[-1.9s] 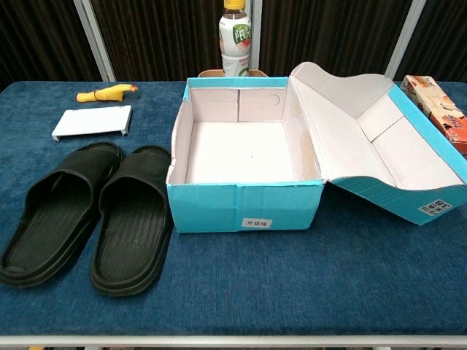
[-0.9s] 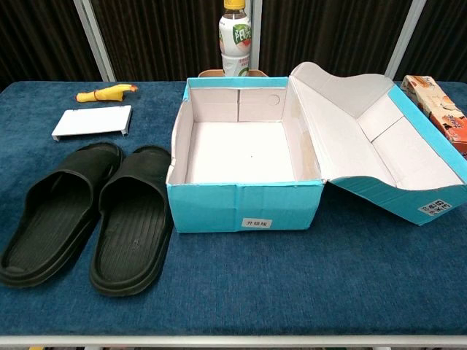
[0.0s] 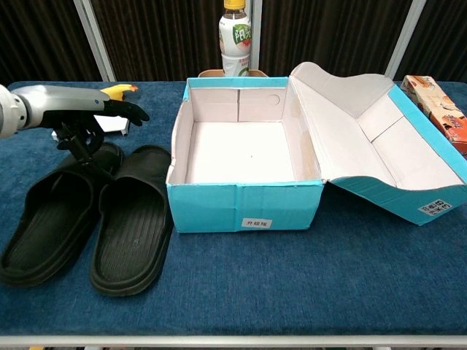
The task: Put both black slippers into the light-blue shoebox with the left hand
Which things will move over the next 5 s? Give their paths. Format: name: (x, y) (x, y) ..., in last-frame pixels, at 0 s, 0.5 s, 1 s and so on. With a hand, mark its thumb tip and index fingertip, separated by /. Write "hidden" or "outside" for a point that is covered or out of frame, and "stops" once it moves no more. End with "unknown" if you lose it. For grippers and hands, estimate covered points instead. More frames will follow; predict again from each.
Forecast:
black slipper: (134, 219) (134, 219) (124, 218) (95, 182) (100, 80) (216, 48) (258, 87) (259, 114) (265, 133) (265, 138) (266, 141)
left robot hand: (112, 179)/(148, 119) (131, 192)/(161, 138) (131, 191)/(151, 154) (96, 144)/(120, 110) (89, 39)/(109, 12) (213, 26)/(217, 0) (244, 61)/(247, 34) (247, 93)/(248, 65) (252, 113)/(254, 79) (255, 120)/(252, 68) (249, 125)/(249, 62)

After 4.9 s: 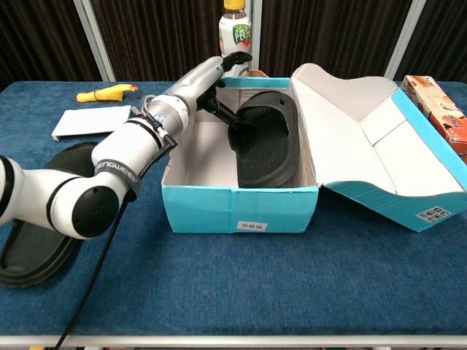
black slipper: (266, 141) (266, 141) (266, 141) (266, 142) (266, 146) (267, 153) stops
black slipper: (54, 214) (54, 214) (54, 214) (54, 214) (54, 214) (54, 214) (54, 214) (54, 214) (54, 214) (48, 217) (78, 112)
left robot hand: (255, 125)/(251, 58) (229, 124)/(241, 80) (211, 130)/(235, 110) (225, 166)/(251, 158) (233, 188)/(262, 178) (230, 191)/(261, 179) (164, 129)/(192, 114) (78, 160)/(114, 107) (48, 187)/(85, 125) (50, 187)/(71, 148) (64, 84)/(79, 47)

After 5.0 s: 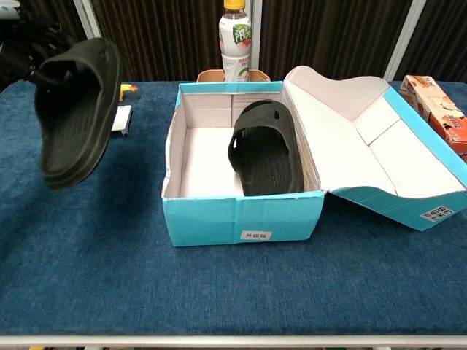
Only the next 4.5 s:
black slipper: (78, 112) (189, 100) (220, 109) (221, 128) (223, 139) (211, 144) (202, 146) (204, 152) stops
left robot hand: (64, 84)/(79, 47) (180, 72)/(187, 29) (213, 87)/(218, 38) (216, 111)/(218, 63) (218, 115)/(216, 82) (216, 106)/(217, 68) (211, 111)/(218, 67) (212, 137)/(220, 95) (201, 122)/(206, 80) outside

